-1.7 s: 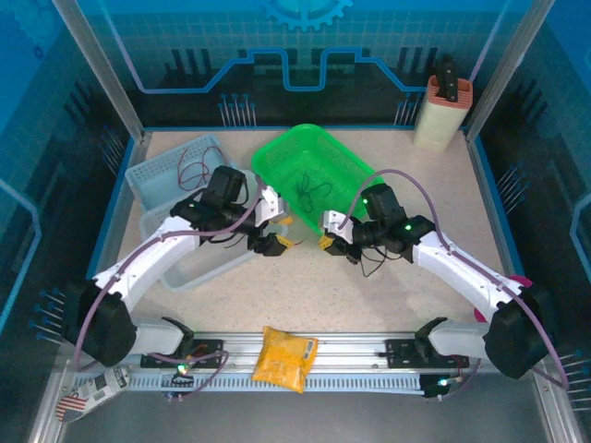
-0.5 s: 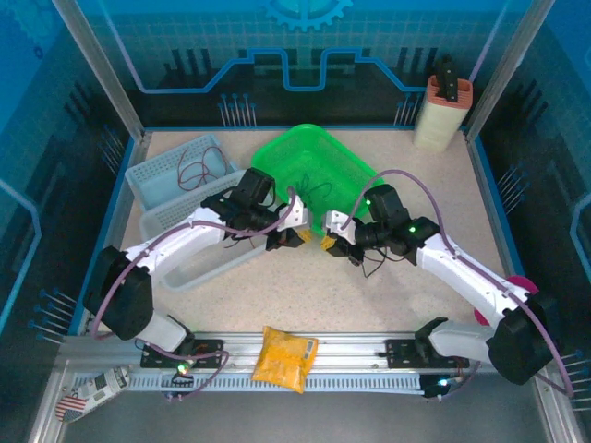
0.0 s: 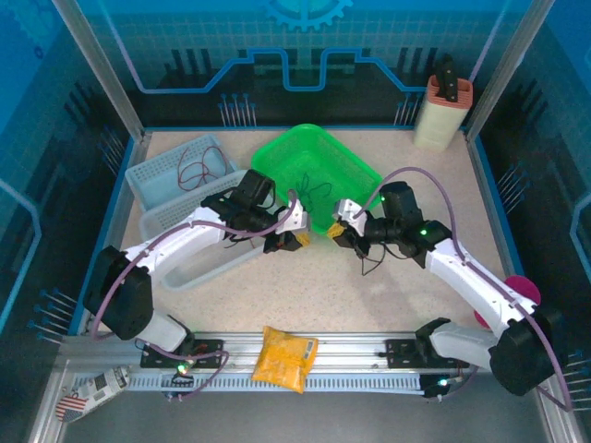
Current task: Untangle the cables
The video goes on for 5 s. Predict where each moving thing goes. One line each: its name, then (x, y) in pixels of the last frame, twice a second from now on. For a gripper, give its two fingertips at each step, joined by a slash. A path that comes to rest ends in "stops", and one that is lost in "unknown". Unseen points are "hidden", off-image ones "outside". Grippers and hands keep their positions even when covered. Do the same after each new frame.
red cable: (270, 236) (270, 236) (267, 232) (245, 201) (211, 164) (179, 134) (178, 153) (182, 160) (188, 164) stops
long black cable: (368, 254) (369, 252) (370, 252) (373, 253) (374, 254) (374, 254) (375, 254) (372, 251) (369, 247) (353, 243) (348, 235)
robot's left gripper: (307, 244)/(307, 245) (306, 246)/(306, 246) (306, 245)/(306, 246) (261, 163)/(261, 164) (208, 75)/(209, 75) (151, 8)/(152, 8) (145, 49)/(146, 49) (159, 118)/(182, 116) (162, 113)/(202, 115) (283, 174)/(296, 205) (335, 206)/(338, 235)
robot's right gripper: (329, 234)/(329, 234) (335, 231)/(335, 230) (344, 226)/(344, 226) (346, 231)/(346, 230) (345, 229)/(345, 229) (346, 229)/(346, 229) (349, 229)/(349, 229) (351, 230)/(351, 230) (353, 224)/(353, 224) (358, 193)/(358, 193) (355, 186)/(355, 186)

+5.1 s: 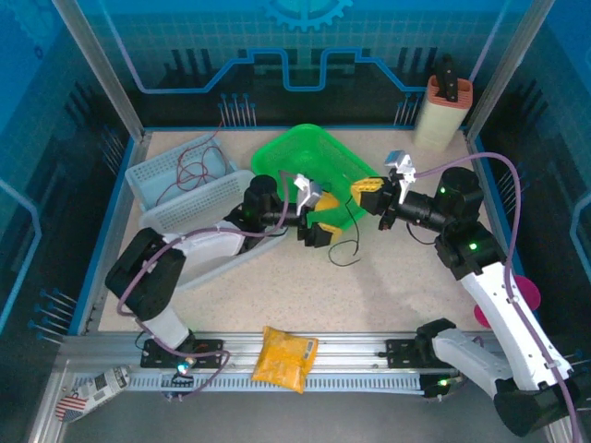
long black cable: (348, 234) (343, 233) (340, 219) (311, 191) (266, 172) (240, 192) (214, 212) (208, 222) (216, 226) (223, 230) (223, 230)
light blue basket: (181, 174) (181, 174) (181, 174) (181, 174) (181, 174) (181, 174) (181, 174) (181, 174) (181, 174) (183, 173) (194, 166)
looped red cable: (200, 169) (200, 169) (200, 169) (200, 169) (200, 169) (200, 169) (200, 169) (200, 169) (200, 169) (202, 168) (211, 162)
robot's left gripper: (339, 205)/(342, 231) (354, 206)/(354, 209) (353, 207)/(353, 208) (320, 151)/(321, 151) (226, 116)/(227, 116) (172, 139)/(173, 139) (180, 183)/(181, 183) (172, 194)/(205, 183) (144, 201)/(176, 183) (111, 219)/(135, 192) (124, 211)/(143, 188)
robot's right gripper: (353, 187)/(354, 187) (352, 187)/(352, 187) (350, 193)/(372, 171) (379, 199)/(406, 191) (378, 207)/(405, 201) (375, 207)/(401, 202) (372, 209)/(395, 202) (371, 209)/(393, 201) (369, 204)/(392, 201) (352, 195)/(376, 198) (353, 189)/(376, 194)

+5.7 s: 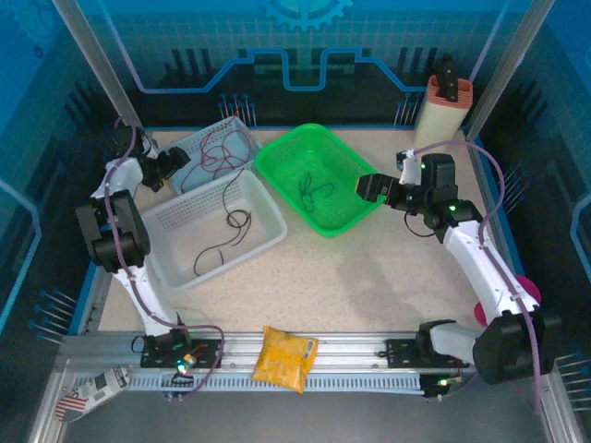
long black cable: (223, 230) (223, 230) (223, 230) (238, 218) (245, 213) stops
white basket: (212, 229) (212, 229) (212, 229) (234, 214) (242, 208) stops
green basket: (320, 179) (320, 179) (320, 179) (334, 173) (339, 171) stops
green cable: (313, 192) (313, 192) (313, 192) (322, 186) (326, 184) stops
coiled black cable: (239, 223) (239, 223) (239, 223) (254, 211) (260, 206) stops
robot's left gripper: (167, 180)/(186, 162) (110, 212)/(134, 186) (153, 257)/(173, 232) (190, 232)/(208, 212) (139, 210)/(168, 191) (160, 228)/(192, 218) (161, 228)/(193, 218) (167, 212)/(199, 206) (180, 209)/(212, 207) (184, 207)/(216, 206) (186, 203)/(218, 203)
robot's right gripper: (358, 184)/(382, 191) (364, 185)/(387, 191) (364, 186)/(385, 193) (364, 189)/(386, 196) (388, 196)/(419, 196) (397, 212)/(432, 209) (393, 210)/(427, 206) (393, 208)/(426, 203) (389, 207)/(422, 202) stops

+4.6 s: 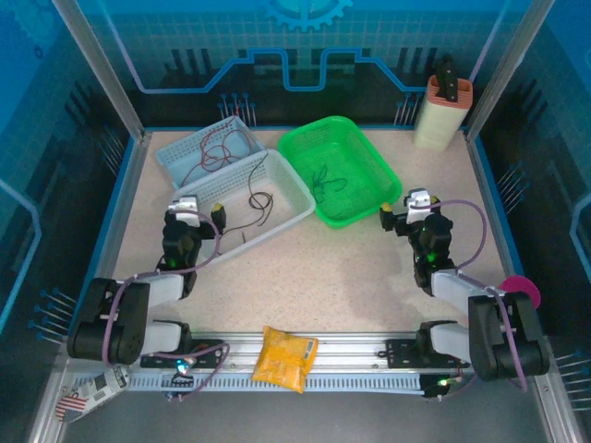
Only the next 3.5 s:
robot's left gripper: (185, 206)/(217, 205) (187, 202)/(219, 202) (188, 199)/(220, 200) (189, 197)/(221, 198) stops
robot's right gripper: (388, 203)/(421, 197) (388, 205)/(421, 198) (378, 212)/(409, 204) stops

